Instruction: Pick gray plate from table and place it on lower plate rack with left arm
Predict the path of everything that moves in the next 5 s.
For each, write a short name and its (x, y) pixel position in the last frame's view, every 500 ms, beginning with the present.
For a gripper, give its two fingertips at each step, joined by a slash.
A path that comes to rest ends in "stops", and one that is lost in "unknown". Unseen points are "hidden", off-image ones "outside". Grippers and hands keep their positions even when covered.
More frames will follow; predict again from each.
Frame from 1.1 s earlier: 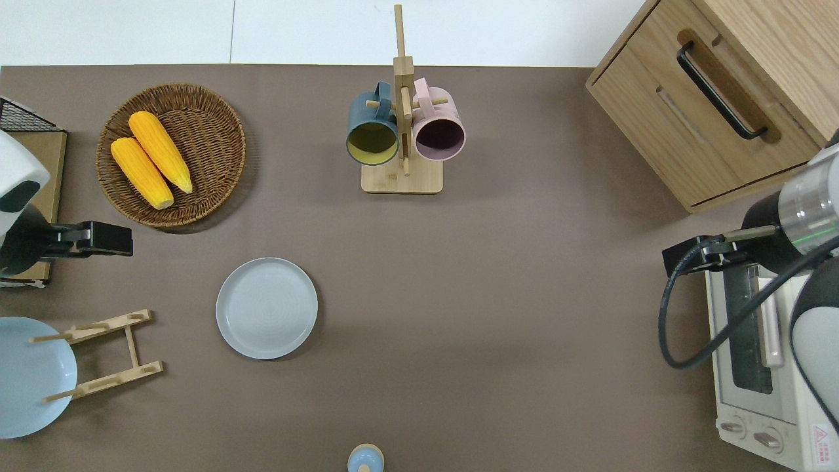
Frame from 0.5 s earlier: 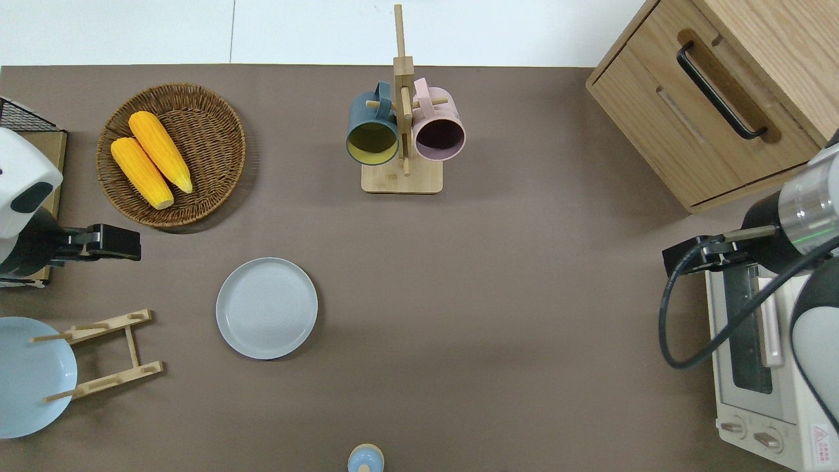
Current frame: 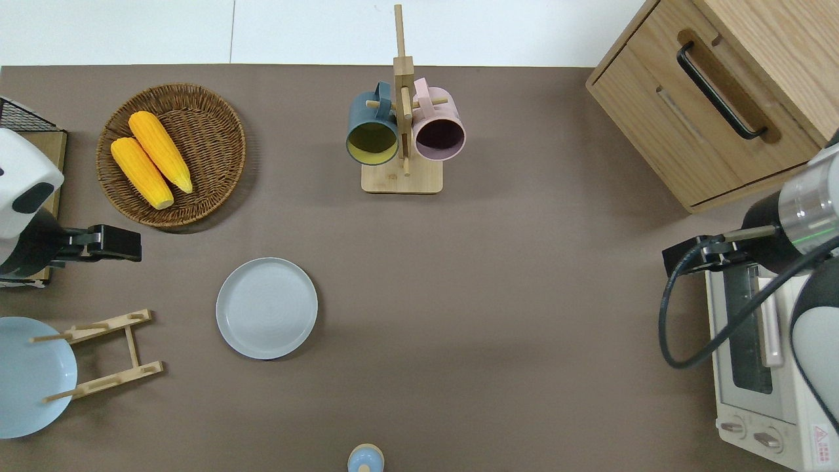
gray plate: (266, 308) (266, 308) (266, 308) (266, 308) (266, 308) (266, 308) (269, 307) (268, 303) (258, 294) (233, 289) (190, 295)
robot's left gripper: (137, 254)/(66, 261) (170, 270)/(106, 277) (206, 287)/(150, 295) (225, 297)/(175, 307) (235, 306)/(188, 317) (243, 309)/(208, 318) (230, 314)/(227, 315) (229, 314)/(228, 314) (216, 307)/(214, 308) (171, 297)/(169, 298) (130, 300)/(127, 300)

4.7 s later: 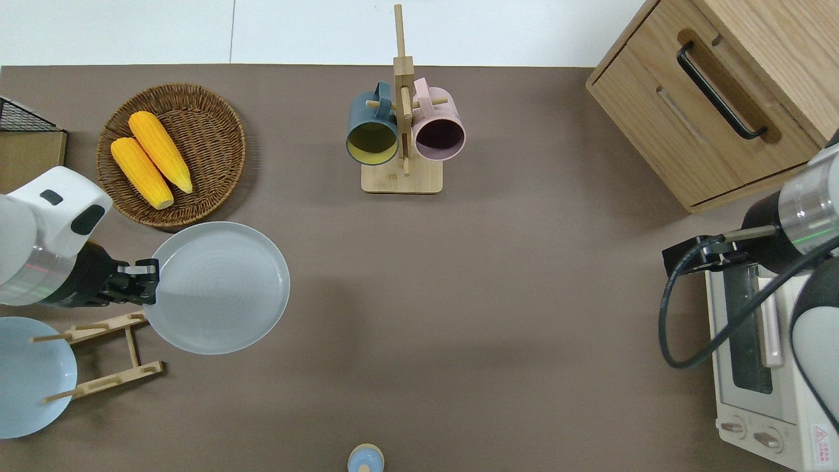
gray plate: (216, 287) (166, 302) (100, 325) (52, 350) (51, 357) (81, 349) (92, 348) stops
robot's left gripper: (153, 298)/(150, 298) (98, 310)/(95, 310) (16, 330)/(13, 331) outside outside (21, 356)/(18, 357) (35, 357)/(32, 357) (60, 351)/(11, 360) (74, 336)/outside (120, 308)/(43, 327) (174, 284)/(106, 300)

